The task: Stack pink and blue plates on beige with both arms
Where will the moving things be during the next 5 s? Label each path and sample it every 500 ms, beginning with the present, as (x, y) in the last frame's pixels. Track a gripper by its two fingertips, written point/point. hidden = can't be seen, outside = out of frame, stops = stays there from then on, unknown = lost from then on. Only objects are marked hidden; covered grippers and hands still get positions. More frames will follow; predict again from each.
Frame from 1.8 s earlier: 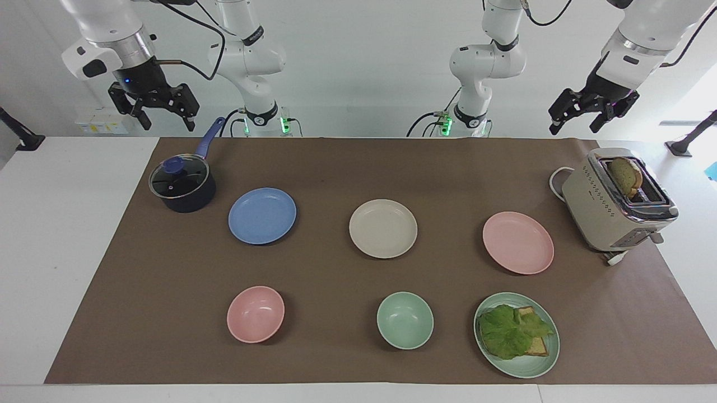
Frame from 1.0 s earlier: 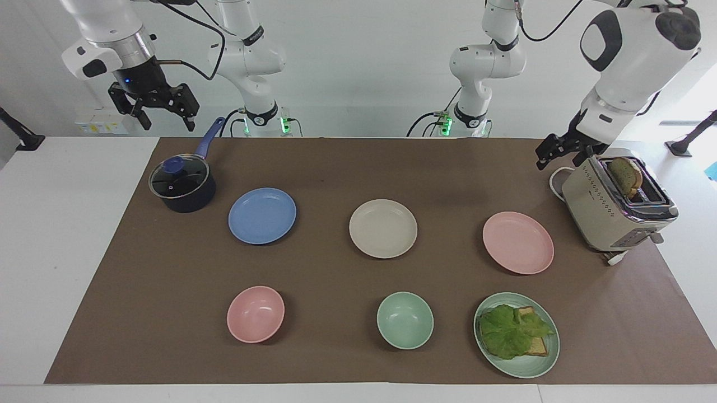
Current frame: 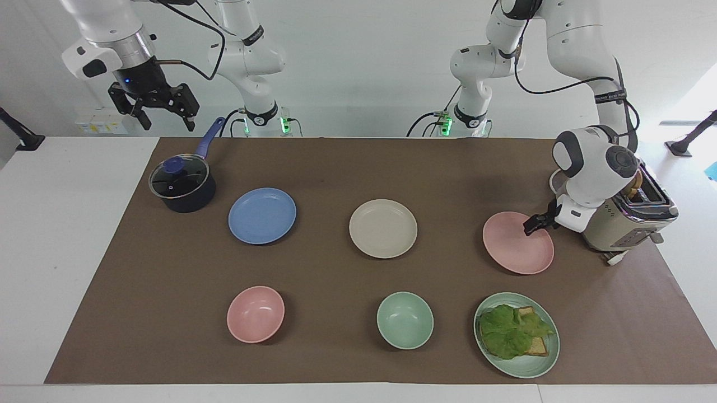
pink plate: (518, 242) (514, 239) (512, 232) (497, 217) (447, 210) (391, 215) (386, 223) stops
robot's left gripper: (529, 233)/(555, 226) (530, 231)/(541, 228) (540, 221)/(542, 220) (537, 202)/(539, 202) (476, 202)/(477, 202) (423, 206)/(425, 206) (415, 213)/(416, 213) (406, 214)/(421, 212) (439, 212)/(467, 208) (514, 199)/(547, 197) (541, 169)/(578, 168)

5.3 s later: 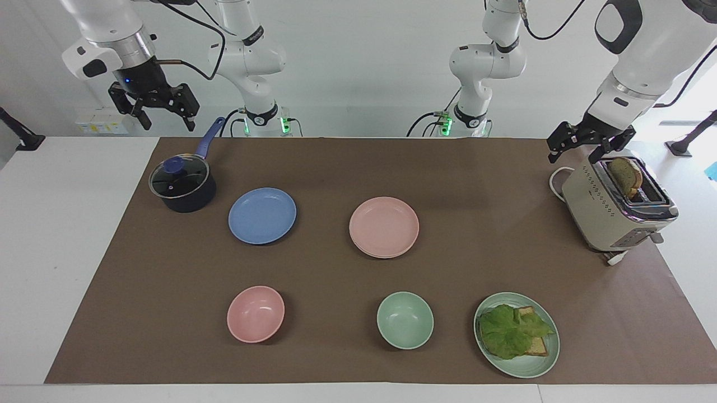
robot's right gripper: (150, 127)/(190, 128) (150, 127)/(190, 128) (150, 127)/(190, 128) (150, 127)/(190, 128) (150, 127)/(190, 128) (150, 127)/(191, 128) (150, 133)/(191, 134) (180, 170)/(217, 170) (198, 203)/(231, 198) (211, 212)/(241, 206) (226, 214)/(240, 211)

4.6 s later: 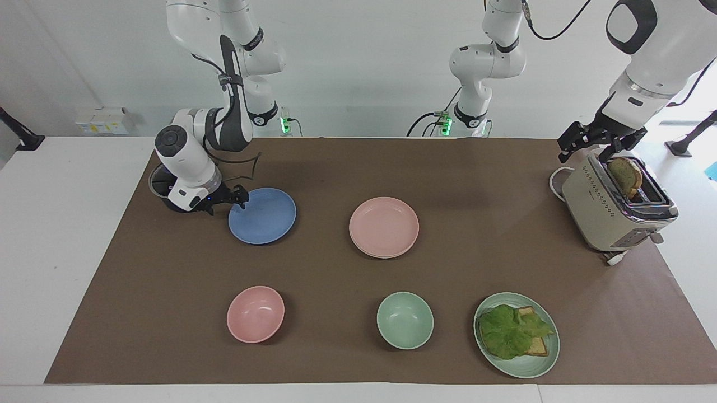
blue plate: (262, 215) (261, 214) (259, 208) (269, 202) (323, 204) (369, 216) (385, 222) stops
robot's right gripper: (213, 213)/(242, 207) (230, 213)/(237, 212) (231, 211)/(233, 211) (226, 200)/(228, 200) (290, 198)/(292, 197) (336, 205)/(338, 205) (354, 212)/(356, 212) (353, 214)/(355, 214) (345, 215)/(357, 217) (318, 220)/(348, 222) (258, 221)/(291, 220)

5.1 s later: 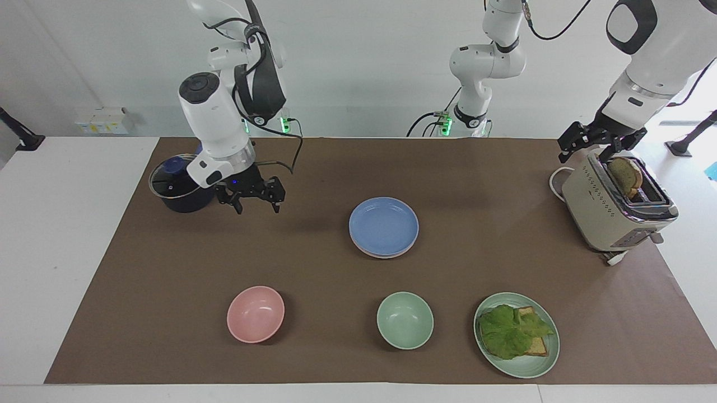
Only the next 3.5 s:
robot's right gripper: (243, 212)/(277, 211) (200, 192)/(233, 193) (163, 162)/(201, 165) (164, 136)/(204, 138) (155, 132)/(195, 133) (158, 133)/(199, 134) stops

